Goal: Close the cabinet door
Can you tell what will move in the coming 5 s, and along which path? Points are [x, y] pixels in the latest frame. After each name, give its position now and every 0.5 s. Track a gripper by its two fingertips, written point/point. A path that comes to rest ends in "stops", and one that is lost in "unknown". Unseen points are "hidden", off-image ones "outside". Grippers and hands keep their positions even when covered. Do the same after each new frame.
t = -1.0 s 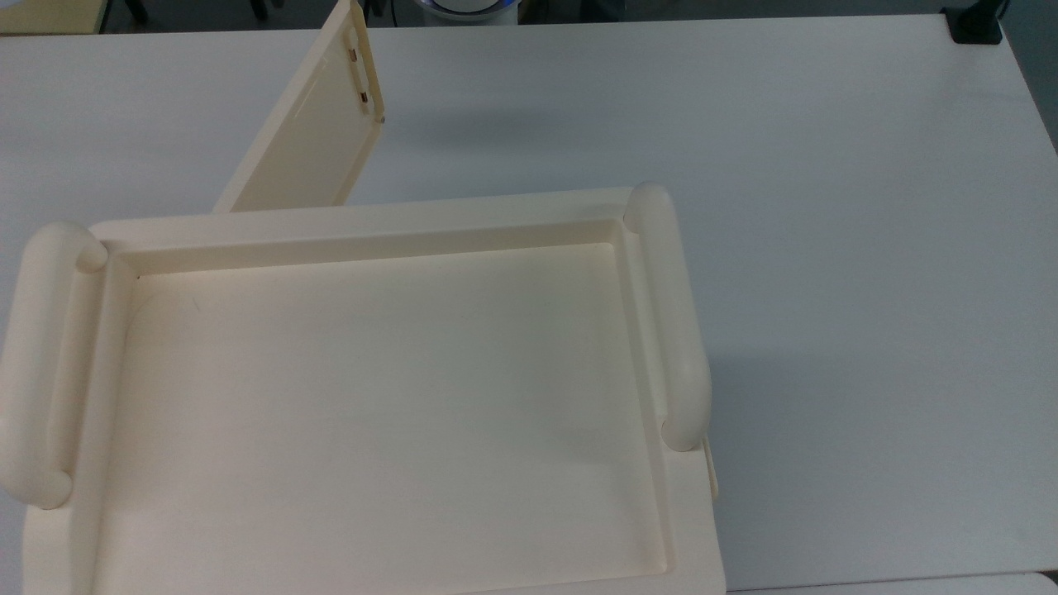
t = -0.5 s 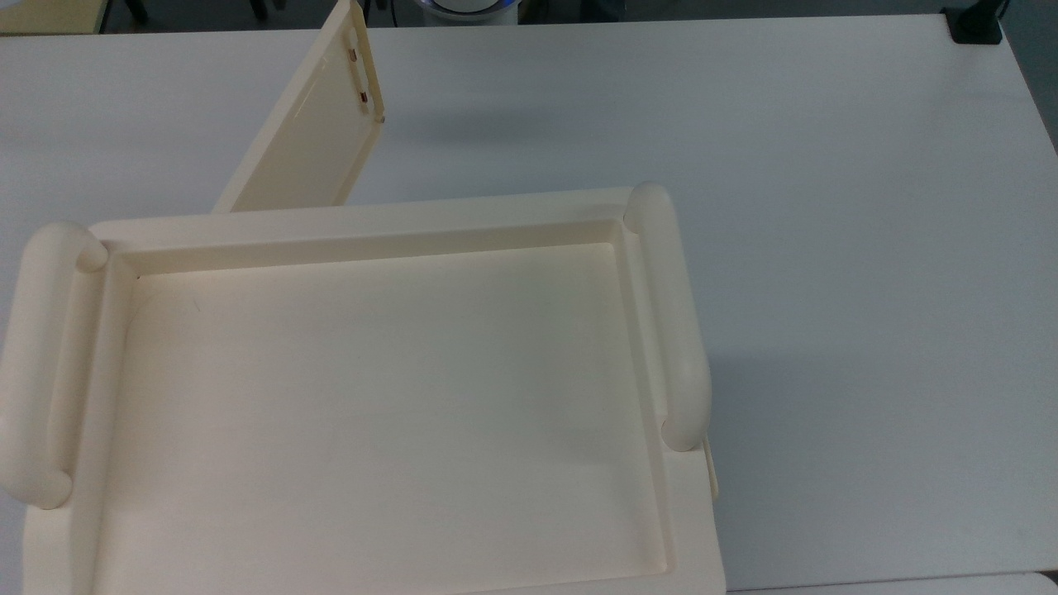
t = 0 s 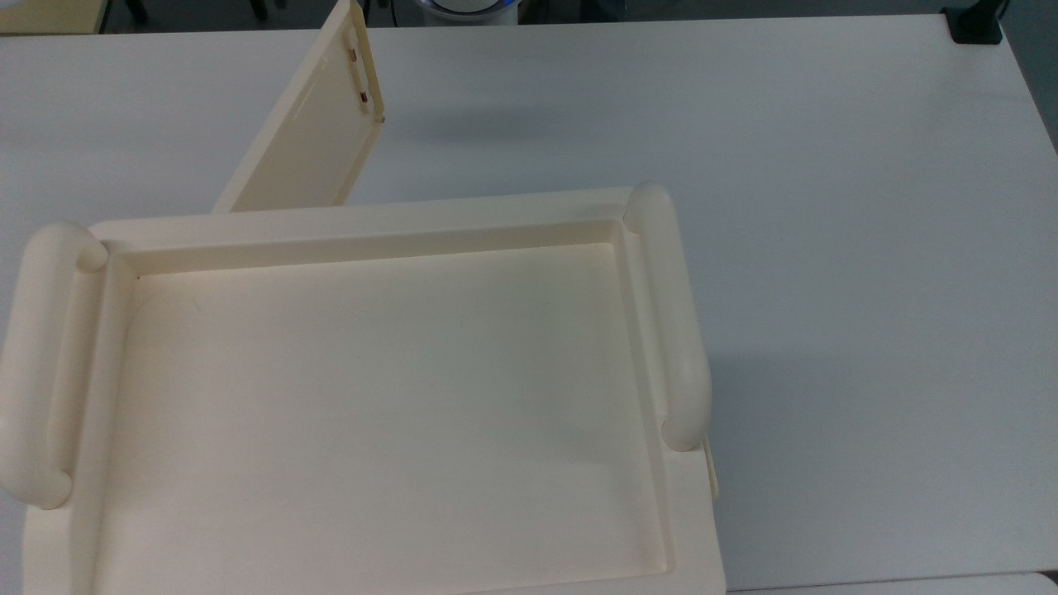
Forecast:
cream cabinet door: [306, 150] [306, 150] [306, 150] [306, 150] [306, 150] [328, 158] [368, 187] [401, 239] hidden hidden hidden
gripper: [283, 7]/[375, 10] [289, 11]/[371, 13] [319, 21]/[340, 18] [306, 52]/[318, 48] [293, 85]/[305, 79] [320, 125]/[331, 119] [396, 158]/[405, 154] [476, 240]/[484, 238] [489, 283]/[499, 281] [483, 287]/[492, 286] [429, 198]/[440, 197]

